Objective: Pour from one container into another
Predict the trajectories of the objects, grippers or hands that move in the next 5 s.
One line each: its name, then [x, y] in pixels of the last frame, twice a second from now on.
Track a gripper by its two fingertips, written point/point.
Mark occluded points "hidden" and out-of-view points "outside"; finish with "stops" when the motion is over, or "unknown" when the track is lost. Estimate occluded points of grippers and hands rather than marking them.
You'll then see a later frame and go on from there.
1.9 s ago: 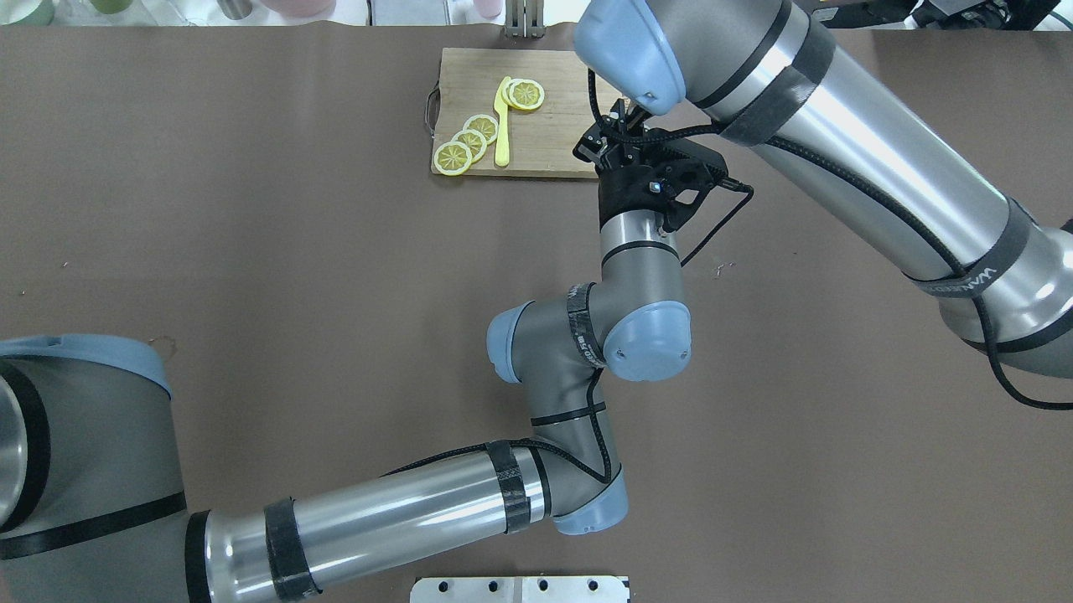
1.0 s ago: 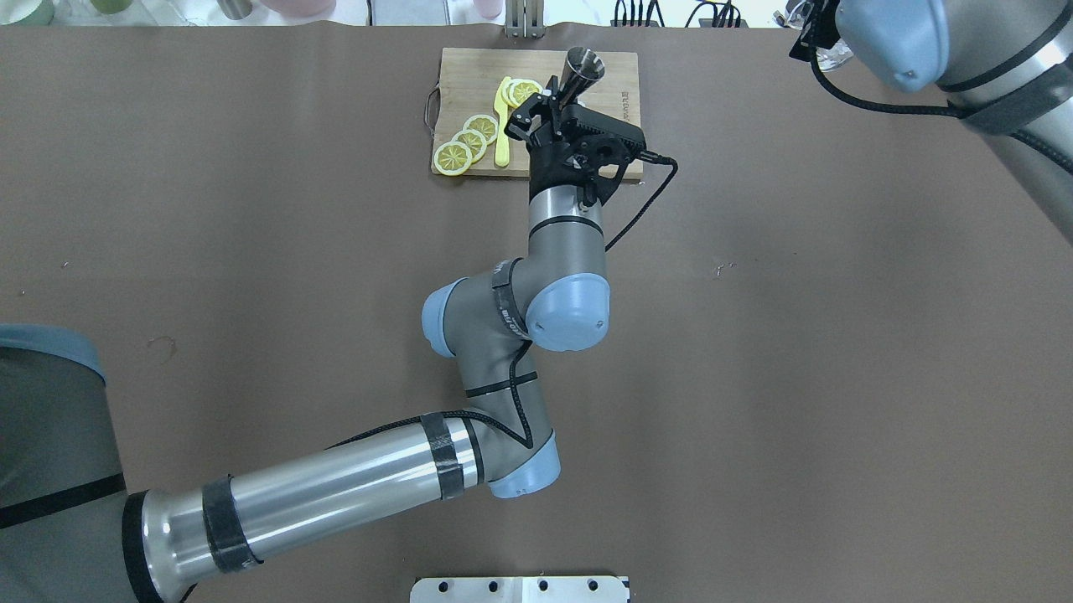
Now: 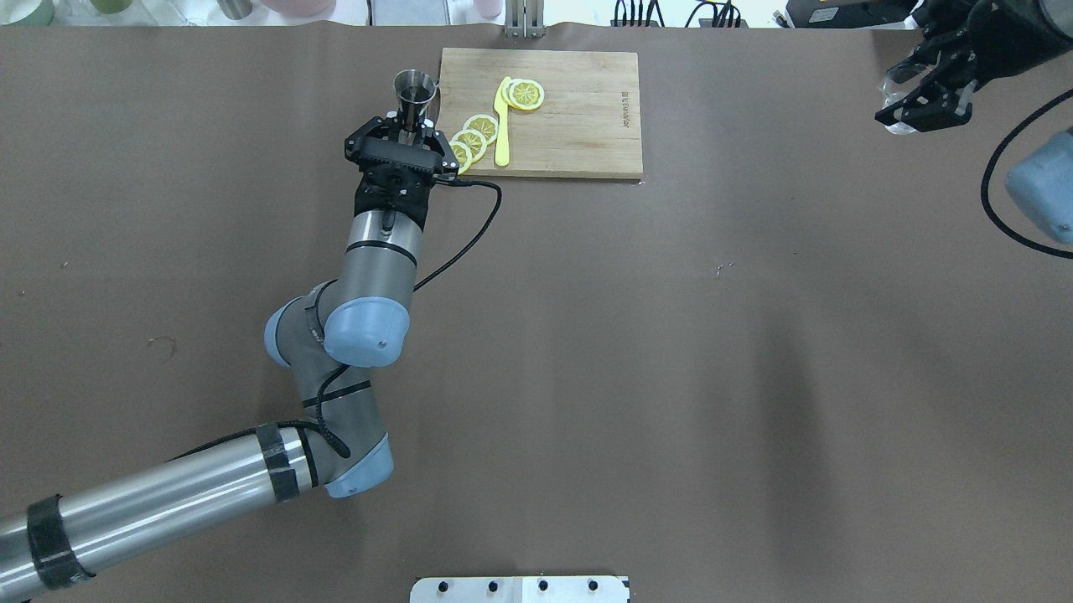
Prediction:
steel jigger: [416, 107] [315, 160] [213, 214] [119, 267] [66, 305] [47, 315] [57, 289] [76, 264] [102, 263] [119, 269] [128, 273]
small clear glass: [902, 104] [919, 133] [936, 162] [952, 184] [959, 193] [943, 201] [920, 207] [898, 213] [874, 221] [856, 223] [843, 217]
robot's left gripper: [407, 101]/[423, 105] [320, 149]/[336, 153] [222, 204]/[239, 207] [120, 252]/[137, 254] [67, 298]/[84, 299] [52, 301]/[68, 301] [60, 275]/[76, 275] [82, 248]/[98, 247] [101, 245]/[119, 244] [112, 250]/[135, 249] [117, 252]/[142, 251]
robot's right gripper: [881, 115]/[891, 77] [906, 147]/[919, 112] [919, 172]/[933, 141] [934, 192]/[948, 162] [944, 201]/[958, 174] [927, 205]/[942, 180] [901, 210]/[916, 185] [883, 215]/[898, 190] [860, 220]/[875, 196] [840, 223]/[855, 199] [828, 218]/[843, 193]

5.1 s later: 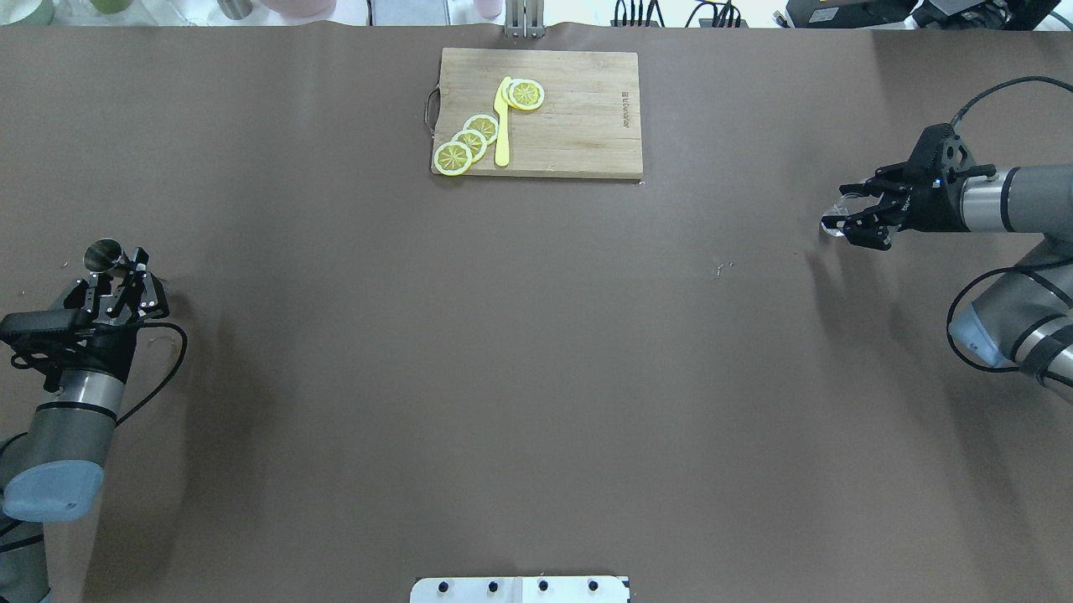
robot's left gripper: [116, 253]/[143, 251] [113, 255]/[149, 252] [98, 261]/[163, 256] [87, 257]/[153, 252] [45, 248]/[116, 244] [52, 213]/[130, 220] [105, 134]/[182, 159] [143, 87]/[217, 121] [120, 85]/[188, 118] outside/[43, 75] outside
robot's right gripper: [824, 217]/[840, 190] [807, 218]/[828, 181] [825, 194]/[846, 155] [878, 159]/[900, 119] [952, 148]/[975, 107] [1038, 154]/[1070, 119] outside outside outside outside outside

